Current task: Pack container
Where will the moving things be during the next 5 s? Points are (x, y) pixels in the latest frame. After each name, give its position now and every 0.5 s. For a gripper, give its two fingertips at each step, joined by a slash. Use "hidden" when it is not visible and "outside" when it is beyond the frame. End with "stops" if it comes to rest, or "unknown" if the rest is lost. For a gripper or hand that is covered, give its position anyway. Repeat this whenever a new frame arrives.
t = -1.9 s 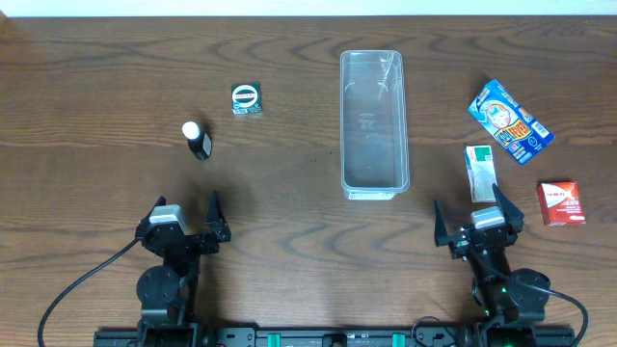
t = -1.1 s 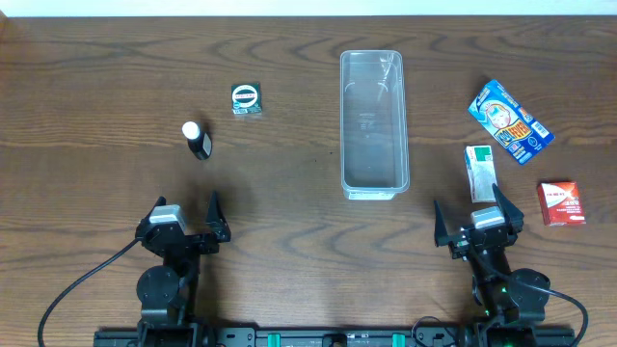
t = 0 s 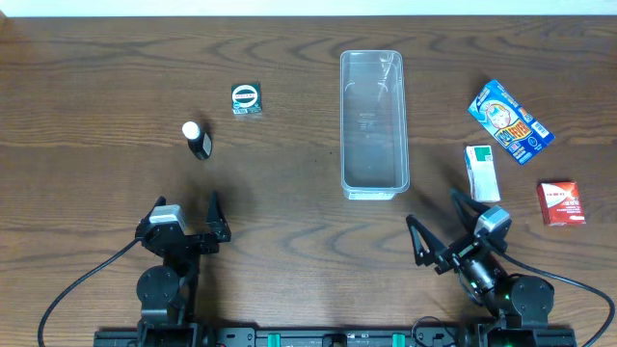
robot's right gripper: (410, 216)/(448, 191) (437, 203)/(487, 179) (448, 132)/(502, 123) (458, 101)/(516, 92) (425, 96)/(481, 79) (425, 95)/(478, 73) (465, 96)/(517, 76) (481, 91)/(534, 72) (485, 101)/(535, 82) (492, 115)/(539, 100) (488, 115)/(531, 100)

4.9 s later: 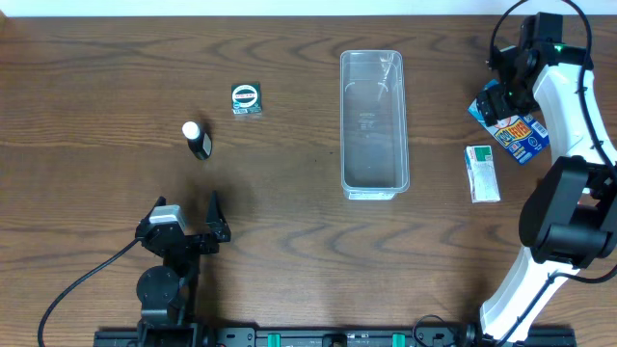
blue KoolFever box: (511, 121) (511, 121) (511, 121) (511, 121) (511, 121) (510, 122) (510, 123) (509, 123) (501, 114) (484, 105) (468, 106)
robot's right gripper: (488, 115)/(531, 101) (493, 122)/(535, 109) (496, 122)/(536, 112) (498, 122)/(531, 113) (498, 122)/(531, 113) (498, 124)/(524, 117) (503, 122)/(518, 119) (505, 121)/(511, 120) (497, 119)/(503, 118) (500, 76)/(509, 76) (475, 45)/(486, 44)

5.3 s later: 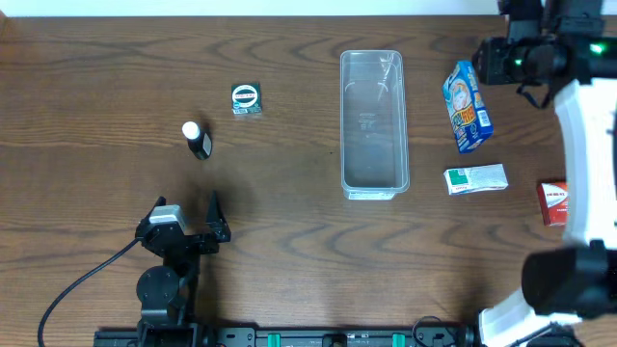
blue KoolFever box: (468, 106) (467, 106) (467, 106) (465, 104) (450, 92) (422, 56) (384, 54) (375, 62) (368, 68) (368, 75) (367, 92)
robot's right gripper: (474, 61)/(496, 60) (472, 84)/(497, 84) (467, 109)/(488, 109) (465, 111)/(468, 111) (463, 96)/(466, 97) (432, 54)/(435, 54) (382, 63)/(385, 63) (373, 75)/(375, 76) (368, 77)/(371, 78) (354, 69)/(383, 81) (350, 61)/(385, 76)

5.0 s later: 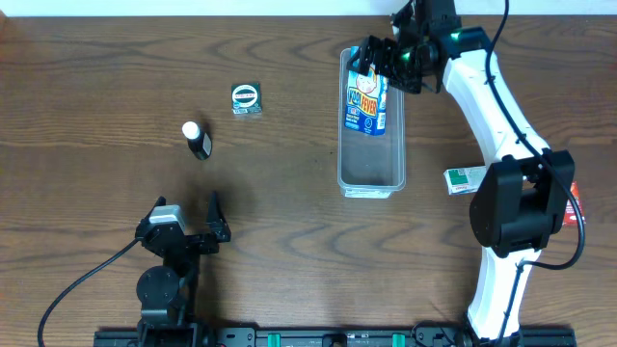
blue KoolFever box: (367, 92) (369, 105) stops
robot's right gripper: (350, 63)/(385, 78) (361, 43)/(400, 57) (367, 47)/(408, 59) (440, 53)/(498, 64) (477, 100)/(534, 121) (492, 132)/(522, 174) (493, 151)/(513, 192) (510, 137)/(545, 172) (476, 168)/(500, 206) (465, 165)/(478, 205) (469, 160)/(480, 201)

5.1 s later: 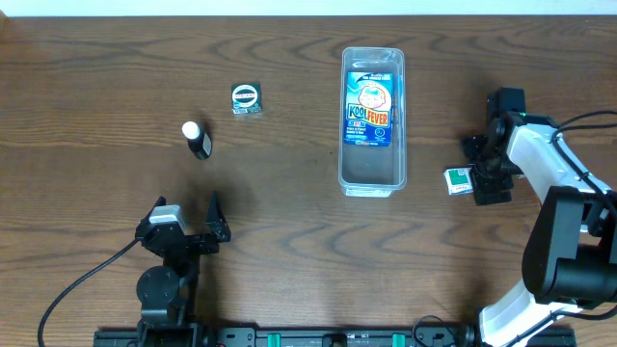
white and green medicine box: (476, 179) (476, 179) (476, 179) (476, 179) (477, 181) (478, 183) (478, 182) (470, 163) (461, 138) stops
robot's right gripper: (471, 159)/(481, 200) (471, 161)/(480, 202) (471, 161)/(480, 202) (471, 164)/(480, 205) (475, 172)/(480, 198) (476, 177)/(479, 192) (475, 177)/(479, 192) (471, 120)/(482, 139) (425, 74)/(449, 96) (449, 101)/(466, 129) (456, 115)/(471, 143)

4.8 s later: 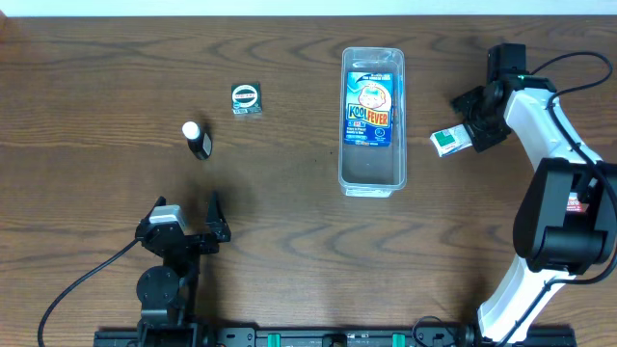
white and green medicine box: (461, 138) (461, 138) (461, 137) (461, 136) (454, 117) (437, 72) (378, 81) (370, 96) (367, 105) stops
robot's right gripper: (459, 112)/(473, 140) (453, 122)/(467, 149) (457, 128)/(466, 145) (459, 131)/(465, 143) (462, 111)/(468, 121) (431, 64)/(441, 75) (359, 76)/(376, 85) (354, 97)/(372, 102) (359, 100)/(378, 105) (360, 110)/(377, 115) (371, 109)/(374, 109)

